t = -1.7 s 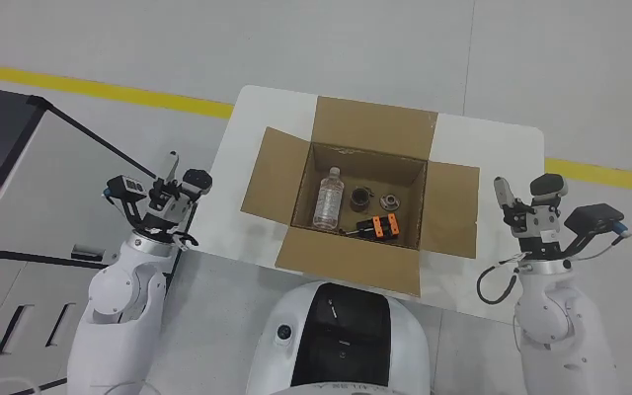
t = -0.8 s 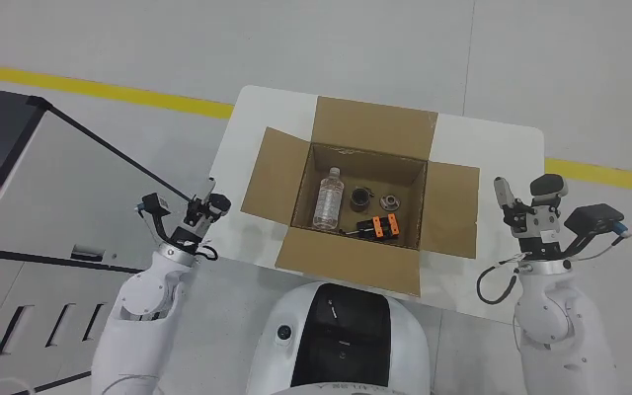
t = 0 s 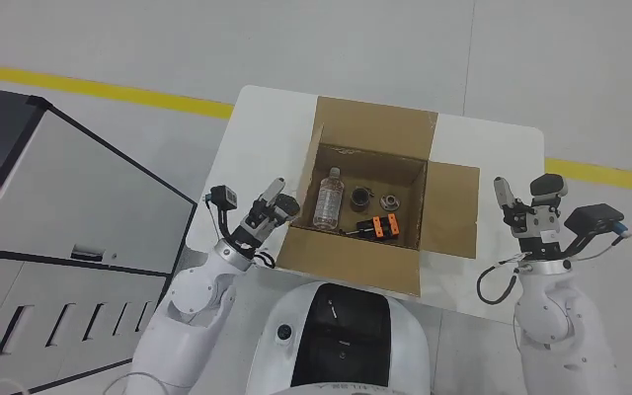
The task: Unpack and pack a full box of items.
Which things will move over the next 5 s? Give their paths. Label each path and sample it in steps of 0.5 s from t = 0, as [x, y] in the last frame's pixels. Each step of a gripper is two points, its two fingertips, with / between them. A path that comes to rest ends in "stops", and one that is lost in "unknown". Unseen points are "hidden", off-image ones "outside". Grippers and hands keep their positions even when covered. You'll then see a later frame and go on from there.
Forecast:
left gripper: [282, 179]/[295, 203] [312, 178]/[312, 200] [342, 181]/[322, 188] [352, 185]/[322, 179] [333, 161]/[308, 161] [269, 125]/[270, 142] [244, 130]/[251, 151] [227, 129]/[236, 150] [199, 134]/[210, 155] [182, 139]/[196, 160] [176, 145]/[191, 166]
right gripper: [498, 178]/[549, 177] [498, 178]/[549, 177] [498, 178]/[549, 177] [498, 178]/[549, 177] [507, 187]/[562, 187] [487, 216]/[536, 218] [468, 208]/[515, 201] [464, 192]/[507, 185] [410, 192]/[452, 163] [381, 196]/[416, 155] [374, 204]/[396, 160]

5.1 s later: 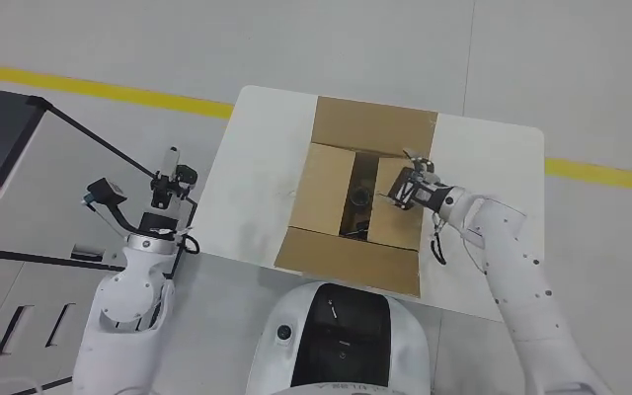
left gripper: [174, 148]/[189, 168] [179, 190]/[199, 206] [245, 245]/[240, 249] [274, 248]/[267, 259] [288, 233]/[288, 257] [306, 216]/[304, 238] [316, 207]/[314, 227] [325, 193]/[324, 215] [329, 188]/[328, 211] [317, 180]/[318, 205] [315, 178]/[314, 205]
right gripper: [378, 195]/[404, 150] [465, 124]/[528, 104] [480, 135]/[543, 125] [484, 137]/[547, 130] [484, 137]/[547, 130] [484, 137]/[547, 130] [484, 137]/[547, 130] [473, 133]/[534, 125] [437, 129]/[485, 118] [430, 129]/[475, 116] [431, 130]/[477, 113]

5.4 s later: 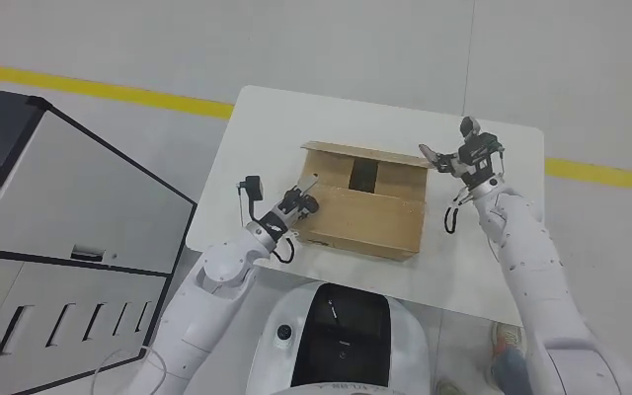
left gripper: [317, 176]/[315, 202] [315, 172]/[314, 199] [313, 164]/[313, 192] [314, 154]/[313, 181] [322, 155]/[319, 180] [326, 155]/[322, 180] [323, 153]/[319, 178] [322, 153]/[319, 179] [322, 153]/[319, 179] [322, 153]/[319, 179] [329, 151]/[324, 177]
right gripper: [420, 145]/[467, 118] [407, 171]/[447, 133] [394, 183]/[430, 142] [391, 185]/[424, 143] [421, 159]/[456, 124] [450, 138]/[481, 112] [443, 143]/[459, 129] [442, 144]/[427, 159] [419, 164]/[405, 191] [405, 176]/[401, 197] [402, 176]/[401, 197]

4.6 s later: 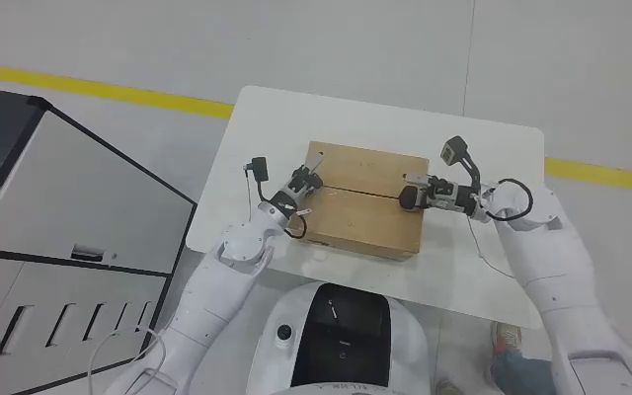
clear tape strip: hidden hidden [290, 195] [290, 195] [290, 195] [290, 195] [290, 195] [290, 194] [287, 190] [284, 186] [285, 180]
left gripper: [322, 153]/[319, 179] [331, 150]/[326, 177] [274, 136]/[272, 163] [256, 142]/[245, 163] [265, 161]/[235, 171] [273, 173]/[238, 174] [282, 185]/[241, 177] [288, 193]/[243, 178] [285, 183]/[239, 172] [282, 173]/[236, 165] [286, 165]/[237, 158]

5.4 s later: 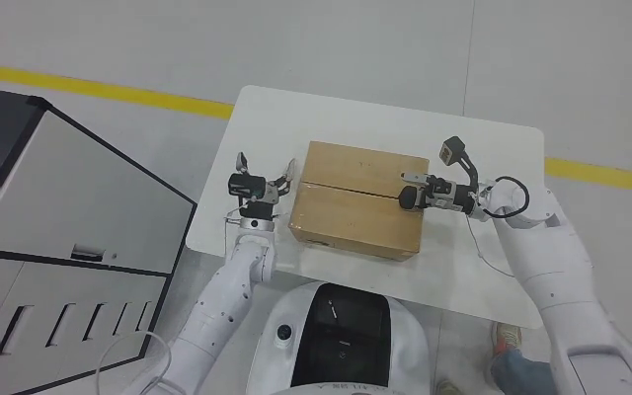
clear tape strip: [288, 174] [290, 173] [290, 173] [295, 169] [315, 173] [327, 177] [339, 181] [348, 187] stops
left gripper: [294, 159]/[241, 152] [298, 157]/[245, 151] [298, 157]/[245, 151] [303, 157]/[250, 146] [329, 163]/[276, 147] [347, 167]/[297, 148] [364, 174]/[317, 153] [376, 180]/[330, 158] [366, 169]/[319, 150] [339, 180]/[289, 160] [337, 178]/[286, 158]

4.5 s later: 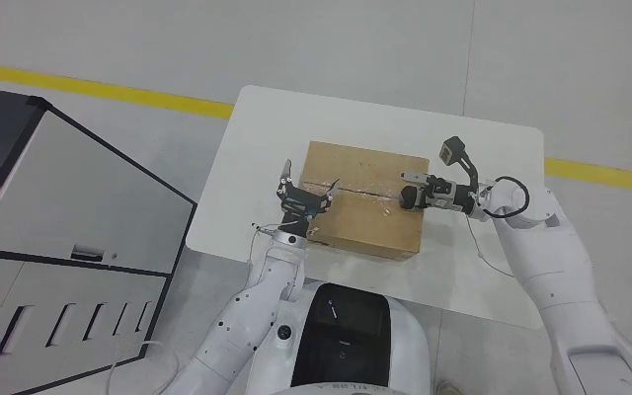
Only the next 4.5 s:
right gripper: [402, 176]/[401, 197] [394, 182]/[399, 199] [387, 190]/[398, 199] [384, 194]/[397, 195] [381, 195]/[392, 195] [380, 197]/[390, 196] [379, 200]/[388, 196] [380, 200]/[386, 197] [385, 199]/[389, 197] [393, 198]/[397, 197]

